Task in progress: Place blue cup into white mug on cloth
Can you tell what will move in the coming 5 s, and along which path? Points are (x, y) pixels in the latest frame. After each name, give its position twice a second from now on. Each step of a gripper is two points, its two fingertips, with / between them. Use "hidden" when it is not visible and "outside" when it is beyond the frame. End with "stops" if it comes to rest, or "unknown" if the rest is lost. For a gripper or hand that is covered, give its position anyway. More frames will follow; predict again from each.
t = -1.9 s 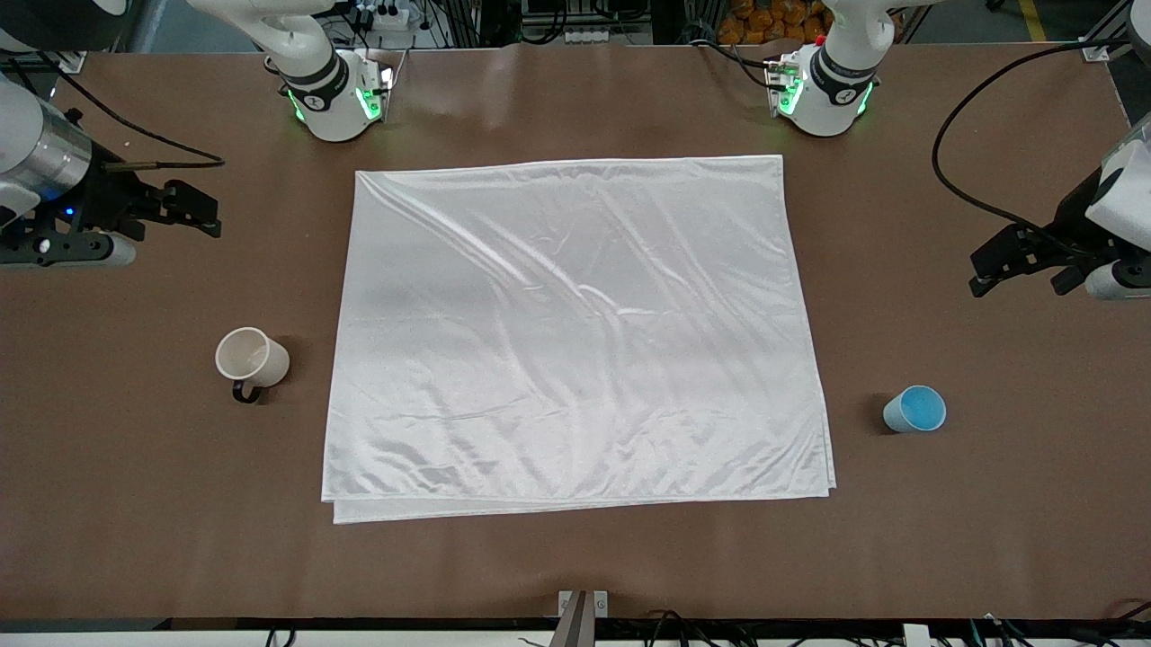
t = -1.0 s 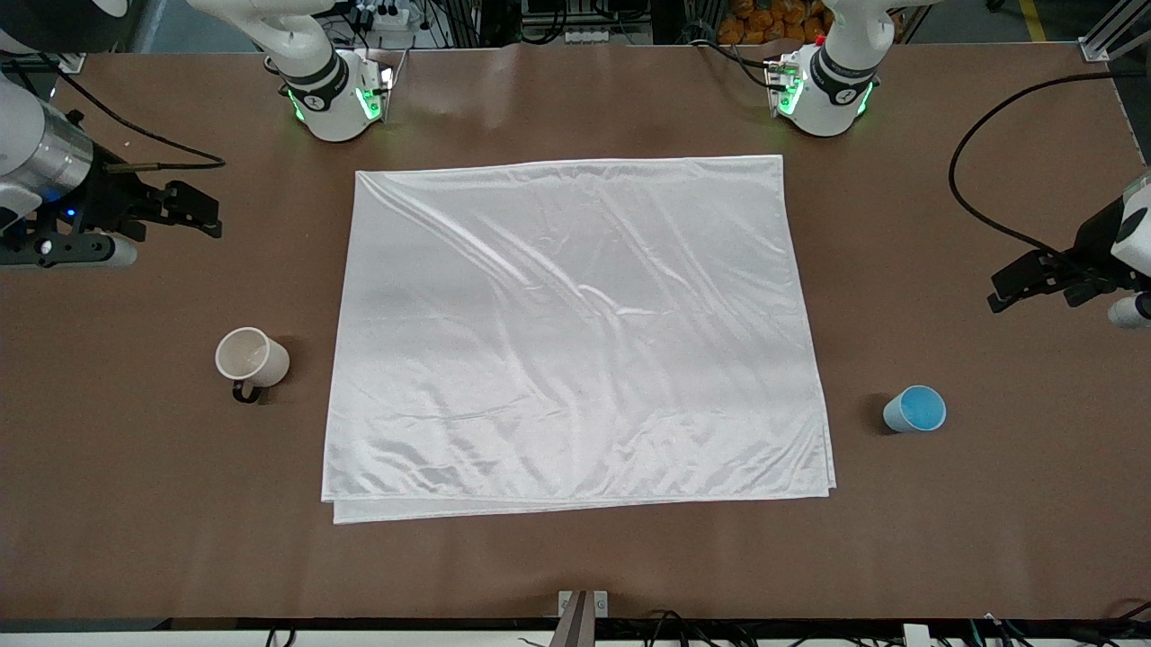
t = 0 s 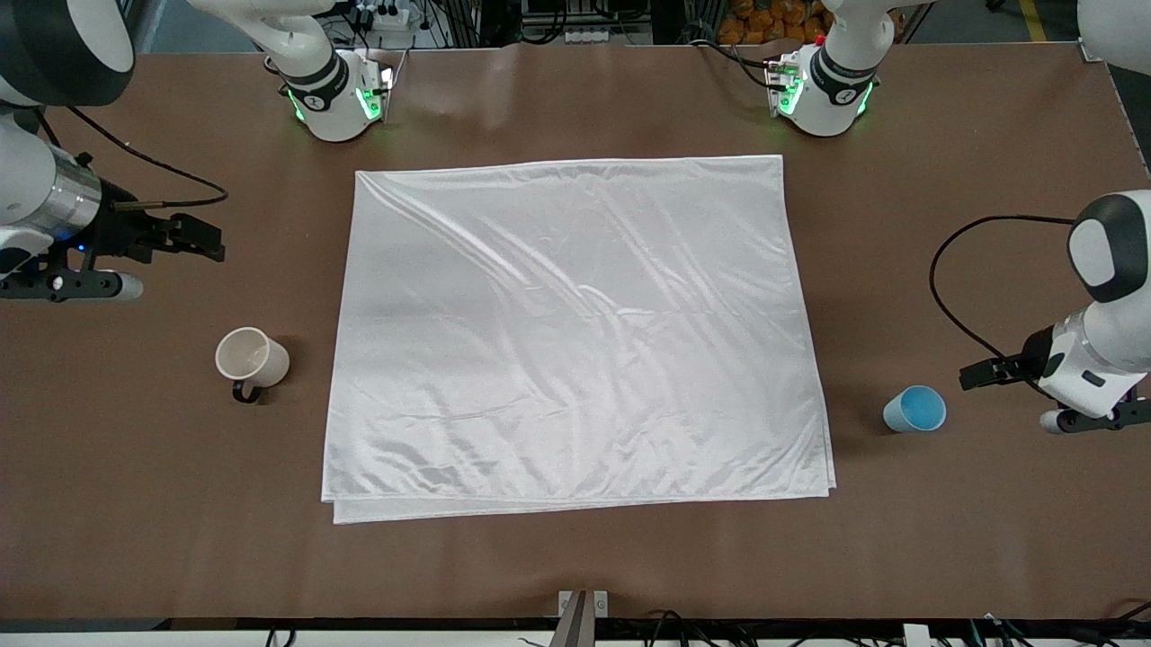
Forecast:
white mug with black handle: (252, 359) (252, 359) (252, 359) (252, 359) (252, 359) (252, 359) (252, 359) (251, 358) (248, 353) (245, 349) (283, 343)
robot's left gripper: (965, 385)/(1022, 376) (936, 403)/(988, 395) (928, 407)/(977, 398) (920, 408)/(958, 402) (919, 407)/(930, 405) (922, 407)/(924, 407) (924, 411)/(926, 410) (931, 419)/(933, 419) (933, 424)/(935, 424) stops
robot's right gripper: (154, 256)/(221, 254) (160, 296)/(221, 298) (167, 326)/(225, 329) (170, 356)/(223, 363) (187, 383)/(237, 391) (203, 386)/(249, 394) (214, 383)/(260, 391) (235, 384)/(256, 387) (242, 386)/(251, 386) (233, 377)/(243, 377) (269, 373)/(279, 374)

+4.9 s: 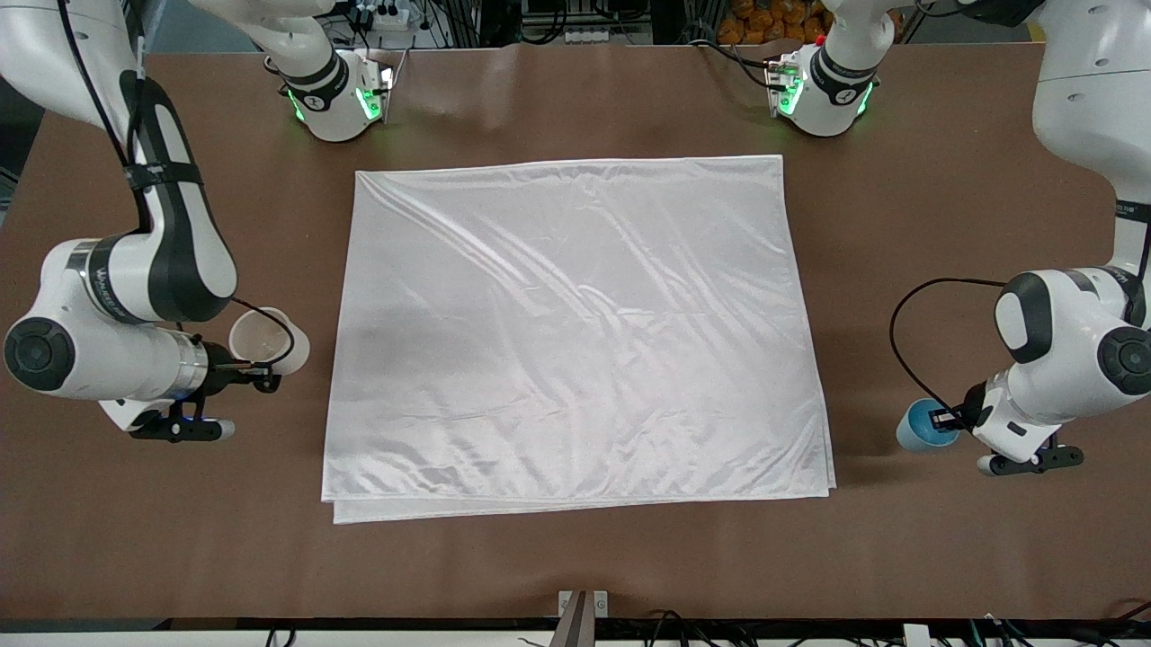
white mug with black handle: (268, 345) (345, 336) (401, 327) (480, 338) (507, 337) (534, 335) (556, 334) stops
blue cup: (928, 426) (930, 426) (932, 428) (930, 431) (942, 427) (954, 424) (951, 418) (888, 407) (826, 396) (723, 360) (621, 326)
robot's left gripper: (940, 427)/(942, 427) (941, 428)/(943, 428) (944, 430)/(947, 430) (943, 433)/(945, 433) (955, 437)/(958, 437) (979, 429)/(982, 429) (976, 424)/(978, 423) (937, 427)/(939, 426) (848, 403)/(851, 403) (740, 364)/(742, 363) (640, 322)/(643, 321)
robot's right gripper: (258, 373)/(268, 374) (334, 365)/(345, 366) (389, 356)/(400, 358) (465, 366)/(475, 368) (505, 362)/(514, 365) (530, 353)/(540, 356) (536, 358)/(545, 361) (528, 354)/(554, 365) (486, 375)/(530, 393) (379, 385)/(430, 395) (320, 382)/(374, 386)

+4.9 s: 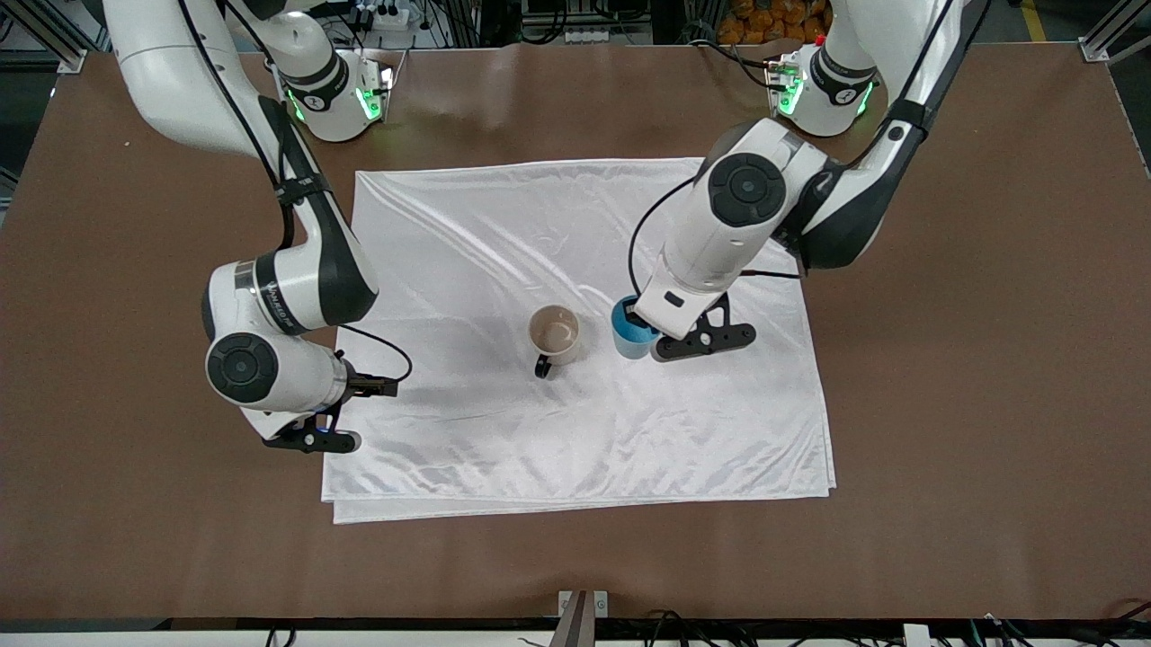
blue cup: (633, 327) (574, 323) (550, 323) (550, 325) stops
robot's left gripper: (653, 326)/(655, 326) (584, 317)/(586, 317) (558, 317)/(561, 317) (562, 319)/(564, 319) (565, 324)/(571, 322) (561, 342)/(604, 330) (668, 351)/(724, 327) (799, 331)/(864, 309) (916, 314)/(989, 298) (939, 286)/(1014, 269) (968, 288)/(1042, 271)
robot's right gripper: (330, 383)/(383, 388) (314, 373)/(367, 377) (306, 334)/(359, 337) (285, 323)/(339, 323) (261, 317)/(315, 315) (237, 313)/(291, 310) (195, 301)/(257, 298) (161, 284)/(229, 281) (141, 270)/(212, 268) (117, 270)/(189, 270) (103, 262)/(178, 261)

